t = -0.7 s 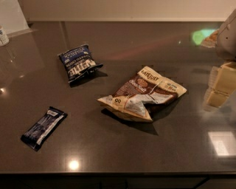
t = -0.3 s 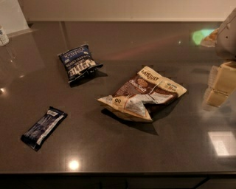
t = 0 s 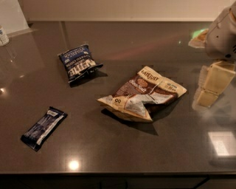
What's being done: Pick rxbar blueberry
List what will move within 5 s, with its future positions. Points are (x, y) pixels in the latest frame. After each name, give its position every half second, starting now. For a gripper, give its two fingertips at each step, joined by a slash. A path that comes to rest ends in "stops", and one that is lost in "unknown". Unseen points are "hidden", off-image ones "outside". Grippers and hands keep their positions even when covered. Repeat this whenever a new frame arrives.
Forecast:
robot gripper with yellow fingers: (198, 109)/(190, 45) (166, 110)/(157, 47) (135, 112)/(127, 51) (107, 116)/(100, 56) (86, 123)/(77, 65) (69, 137)/(60, 78) (59, 147)/(47, 86) (53, 152)/(39, 92) (52, 151)/(38, 96) (50, 143)/(38, 104) (49, 133)/(41, 108)

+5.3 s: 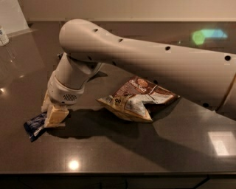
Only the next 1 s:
dark blue snack bar: (45, 122) (49, 113) (51, 97)
robot gripper with yellow fingers: (48, 126)/(43, 110) (51, 115)/(47, 102) (52, 100)/(48, 87)

